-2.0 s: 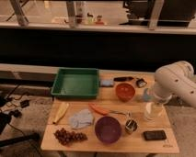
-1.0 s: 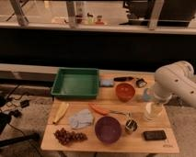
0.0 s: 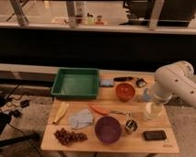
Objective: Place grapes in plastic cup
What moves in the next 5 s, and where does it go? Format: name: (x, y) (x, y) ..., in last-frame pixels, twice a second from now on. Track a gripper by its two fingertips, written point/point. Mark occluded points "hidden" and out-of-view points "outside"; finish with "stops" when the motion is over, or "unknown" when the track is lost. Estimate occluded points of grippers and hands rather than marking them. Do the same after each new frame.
robot's right gripper: (153, 116)/(147, 94) (151, 117)/(144, 94) (133, 120)/(124, 96) (130, 120)/(122, 96) (128, 123)/(118, 98) (109, 131)/(97, 106) (109, 132)/(96, 107) (105, 135)/(91, 110) (82, 140)/(67, 118) (75, 136)/(63, 116) (77, 136)/(66, 116)

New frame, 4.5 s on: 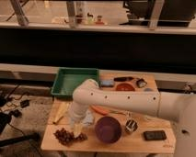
robot's right gripper: (75, 136)/(63, 116) (77, 136)/(66, 116) (77, 136)/(65, 117) (74, 140)/(61, 121) (75, 141)/(63, 122) (77, 143)/(65, 124) (76, 144)/(63, 126) (77, 145)/(63, 128) (77, 144)/(64, 128) (74, 141)/(67, 133) (72, 139)/(68, 135)

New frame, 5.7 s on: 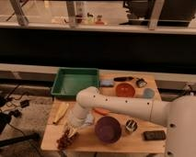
bunch of dark red grapes: (66, 140) (62, 135) (72, 126) (81, 119) (82, 118) (87, 116) (101, 109) (113, 103) (115, 100) (122, 94) (126, 89)
robot's right gripper: (68, 137)/(64, 133) (64, 133)/(59, 127) (73, 124)/(69, 118) (86, 116)/(83, 110) (86, 116)/(83, 110) (88, 115)/(84, 108) (107, 108)/(105, 101) (116, 103)/(114, 96) (116, 103)/(114, 96) (125, 96)/(124, 89) (131, 89)/(131, 82)

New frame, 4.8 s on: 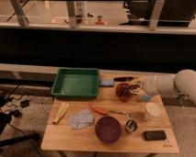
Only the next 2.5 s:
bunch of dark red grapes: (126, 89) (127, 89) (127, 89) (134, 87) (142, 84) (145, 83)
robot's right gripper: (130, 90)/(129, 84) (131, 89)/(131, 82) (132, 89)/(132, 83) (138, 87)/(139, 81) (145, 83)/(146, 76) (151, 82)/(152, 76)

